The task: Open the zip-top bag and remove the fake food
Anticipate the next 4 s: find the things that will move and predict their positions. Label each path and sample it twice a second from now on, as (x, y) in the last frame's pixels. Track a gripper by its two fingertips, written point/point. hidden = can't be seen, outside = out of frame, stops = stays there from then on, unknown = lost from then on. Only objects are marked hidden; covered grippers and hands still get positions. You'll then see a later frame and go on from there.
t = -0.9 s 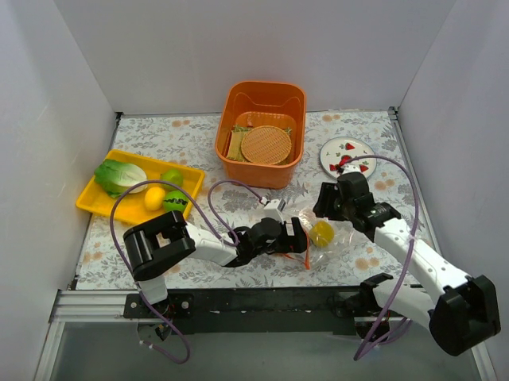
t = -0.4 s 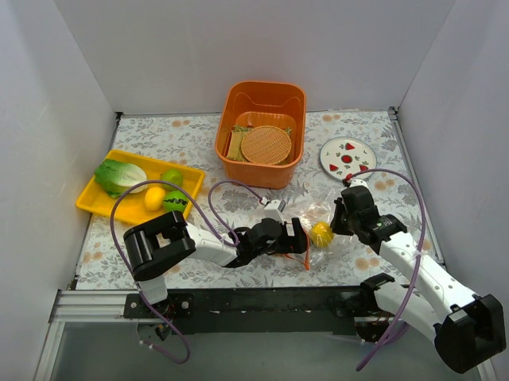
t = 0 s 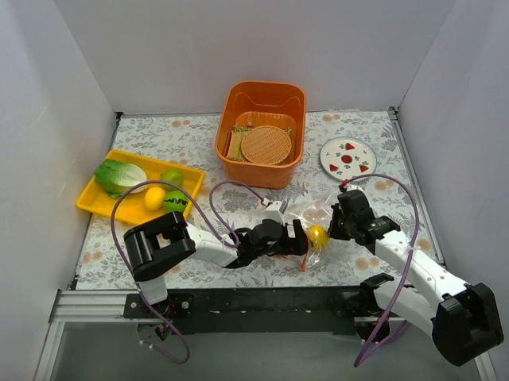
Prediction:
round yellow fake fruit: (317, 237) (304, 234) (297, 233) hidden hidden hidden hidden (122, 203) (122, 203)
robot's left gripper: (292, 242)/(313, 244) (292, 239)/(315, 242) (287, 235)/(307, 236) (267, 237)/(288, 236) (188, 198)/(205, 183) (142, 208)/(153, 189) (129, 216)/(143, 192) (144, 193)/(164, 170) (234, 218)/(262, 211)
robot's right gripper: (329, 231)/(329, 231) (315, 235)/(315, 235) (314, 235)/(314, 235) (317, 229)/(317, 229) (310, 213)/(312, 213) (308, 212)/(310, 212) (306, 212)/(313, 212) (303, 206)/(318, 206) (306, 203)/(323, 203)

